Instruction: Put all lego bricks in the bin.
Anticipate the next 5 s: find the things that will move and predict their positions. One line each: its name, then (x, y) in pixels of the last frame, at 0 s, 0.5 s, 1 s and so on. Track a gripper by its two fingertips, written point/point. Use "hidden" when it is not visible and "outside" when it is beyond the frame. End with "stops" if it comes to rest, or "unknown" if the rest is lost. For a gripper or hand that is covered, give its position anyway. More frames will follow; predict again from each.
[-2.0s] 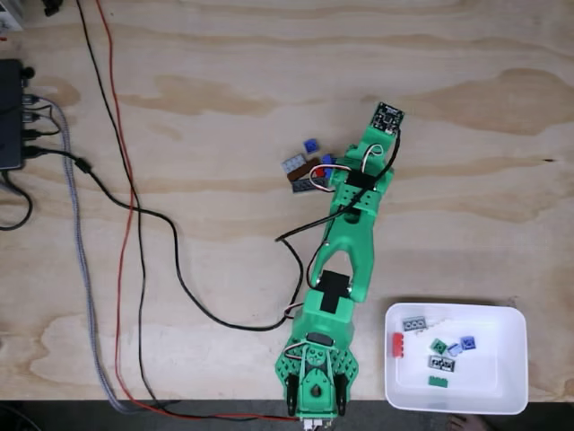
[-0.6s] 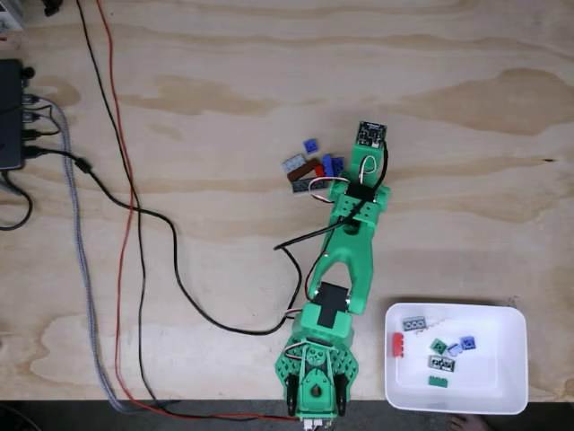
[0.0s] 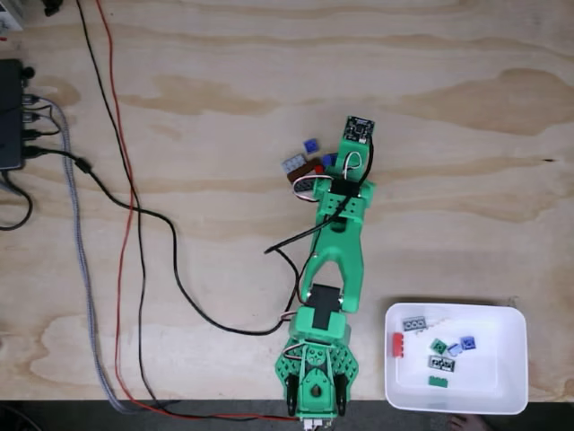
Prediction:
long dark gray brick: (309, 185) (309, 185) (309, 185) hidden hidden hidden hidden hidden hidden hidden (439, 348)
gripper: (352, 183)/(347, 182) (443, 263)/(439, 258) (464, 358)/(457, 338) (401, 222)/(390, 202) (310, 195)/(306, 180) (311, 194)/(309, 184) (312, 195)/(310, 189) (435, 247)/(433, 240) (460, 359)/(458, 348) (405, 236)/(394, 212) (302, 188)/(289, 173)

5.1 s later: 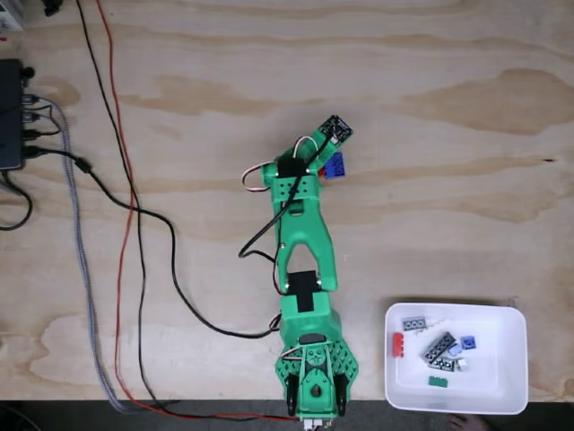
small red brick: (319, 171) (342, 204) (348, 212) (348, 212) (348, 212) hidden hidden hidden hidden (404, 314) (401, 317)
blue rectangular brick: (327, 166) (337, 171) (339, 172) (339, 172) (339, 172) (339, 172) (339, 172) (339, 172) (339, 172) (339, 172) (344, 155)
blue rectangular brick: (337, 164) (344, 164) (346, 163) (346, 163) (346, 163) (346, 163) (346, 163) (346, 163) (346, 163) (346, 163) (361, 148)
gripper: (301, 183)/(288, 169) (309, 178)/(306, 175) (338, 184)/(336, 181) (444, 343)/(443, 339) (440, 305)/(429, 273) (347, 199)/(326, 186) (370, 223)/(351, 211) (358, 218)/(356, 216) (445, 290)/(443, 286) (446, 341)/(434, 315) (401, 212)/(372, 204)

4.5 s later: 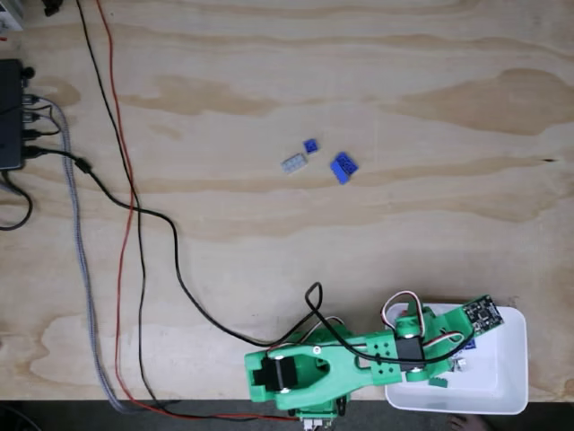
blue rectangular brick: (339, 172) (344, 155) (350, 137) (354, 98) (356, 85) hidden hidden hidden hidden (413, 364) (413, 364)
blue rectangular brick: (346, 163) (361, 148) (375, 133) (413, 98) (433, 77) stops
gripper: (446, 341)/(434, 315) (401, 212)/(372, 204) (359, 183)/(346, 184) (349, 164)/(348, 164) (360, 136)/(339, 127) (363, 113)/(342, 108) (368, 95)/(363, 94) (358, 160)/(356, 158) (432, 298)/(429, 294) (443, 356)/(434, 337) (372, 206)/(361, 189)

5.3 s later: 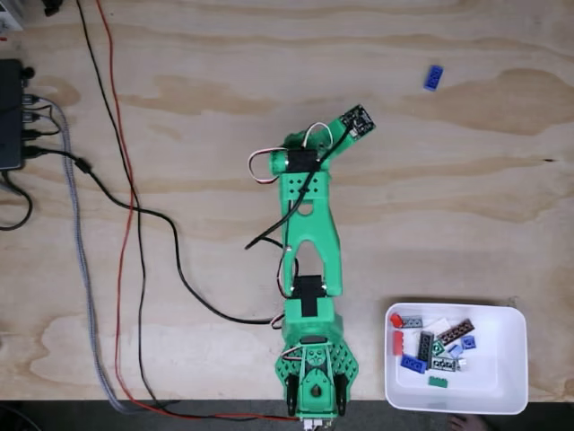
gripper: (307, 166)/(296, 149) (301, 175)/(297, 168) (360, 194)/(357, 189) (474, 341)/(472, 335) (459, 326)/(447, 294) (332, 158)/(324, 142) (324, 158)/(317, 142) (312, 154)/(307, 146) (312, 161)/(309, 157) (464, 257)/(462, 251) (455, 362)/(446, 337)

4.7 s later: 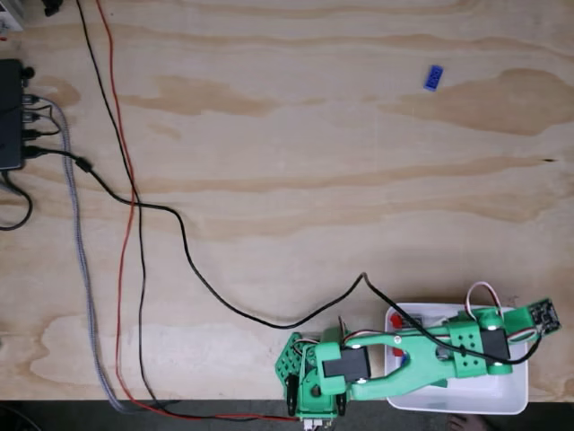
blue rectangular brick: (413, 364) (409, 369) (405, 373) (404, 374) (404, 374) (404, 374) (404, 374) hidden (404, 374) stops
blue rectangular brick: (433, 77) (433, 77) (433, 77) (433, 77) (433, 77) (433, 77) hidden hidden hidden (432, 325) (432, 325)
gripper: (461, 339)/(459, 333) (457, 355)/(447, 332) (421, 180)/(421, 180) (441, 122)/(428, 116) (440, 92)/(424, 86) (438, 92)/(433, 90) (438, 233)/(435, 228) (464, 354)/(461, 347) (451, 300)/(447, 291) (362, 224)/(362, 224) (332, 260)/(332, 260)

